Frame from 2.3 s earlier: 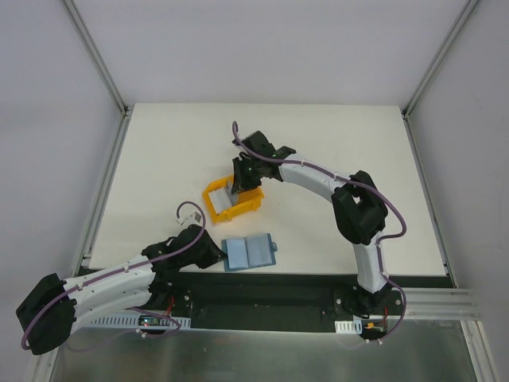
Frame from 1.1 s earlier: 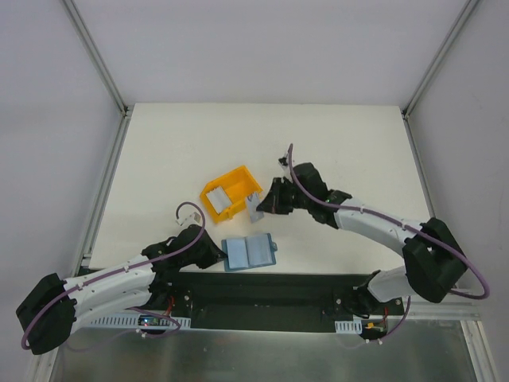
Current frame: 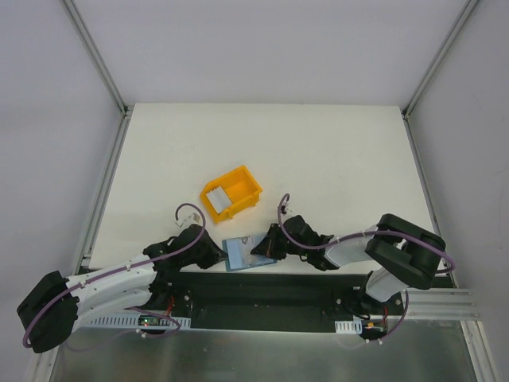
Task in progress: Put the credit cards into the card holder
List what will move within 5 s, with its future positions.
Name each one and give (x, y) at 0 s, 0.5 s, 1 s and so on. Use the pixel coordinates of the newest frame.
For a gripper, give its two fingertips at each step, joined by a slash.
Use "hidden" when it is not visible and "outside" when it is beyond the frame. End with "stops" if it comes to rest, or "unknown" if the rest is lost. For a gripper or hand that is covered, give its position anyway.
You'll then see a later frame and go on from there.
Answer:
light grey credit card: (253, 250) (250, 250) (248, 251) (244, 252) (242, 252) (243, 250) (245, 248) hidden hidden hidden hidden
blue card holder: (250, 251) (250, 251) (250, 251) (250, 251) (251, 251) (253, 250) (256, 249) (262, 250) (267, 250) stops
robot's left gripper: (226, 255)/(226, 255) (226, 255)/(226, 255) (226, 255)/(227, 255) (226, 255)/(227, 255) (227, 255)/(227, 254) (230, 250)/(230, 250) (234, 247)/(234, 247) (245, 243)/(248, 242) (264, 245)/(274, 244) (267, 246)/(282, 246) (273, 248)/(284, 248)
robot's right gripper: (251, 252)/(251, 252) (248, 253)/(248, 253) (250, 247)/(259, 247) (240, 251)/(247, 250) (240, 253)/(248, 251) (261, 246)/(277, 243) (273, 248)/(277, 247) (289, 250)/(289, 250) (287, 247)/(291, 247) (288, 240)/(294, 240) (301, 247)/(305, 248)

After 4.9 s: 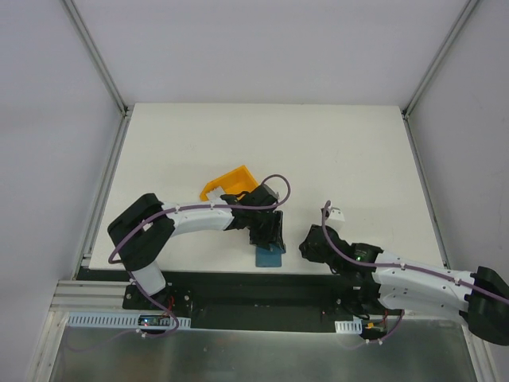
robot's left gripper: (272, 248)/(284, 248) (273, 238)/(285, 239) (260, 239)/(263, 239) (261, 244)/(263, 245) stops
robot's right gripper: (300, 246)/(305, 247) (299, 247)/(302, 247) (295, 246)/(298, 246) (292, 245)/(295, 245) (283, 244)/(286, 244) (278, 245)/(280, 245) (274, 246)/(276, 246) (278, 245)/(280, 245) (278, 248)/(279, 248) (273, 247)/(274, 247) (272, 246)/(274, 246)

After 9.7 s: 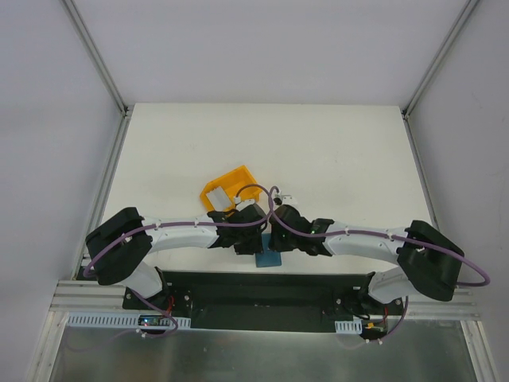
robot's left gripper: (255, 252)/(262, 251) (255, 252)/(262, 251) (255, 252)/(262, 251) (255, 252)/(262, 251) (254, 252)/(261, 251) (254, 252)/(261, 251) (249, 250)/(258, 250) (227, 230)/(252, 226) (210, 238)/(235, 232) (203, 245)/(228, 237) (174, 235)/(197, 220)
robot's right gripper: (270, 244)/(271, 244) (273, 244)/(275, 244) (273, 247)/(275, 247) (271, 247)/(274, 247) (270, 247)/(272, 246) (271, 246)/(272, 246) (266, 246)/(271, 246) (257, 229)/(270, 226) (267, 237)/(282, 236) (266, 241)/(274, 241) (268, 228)/(289, 229)

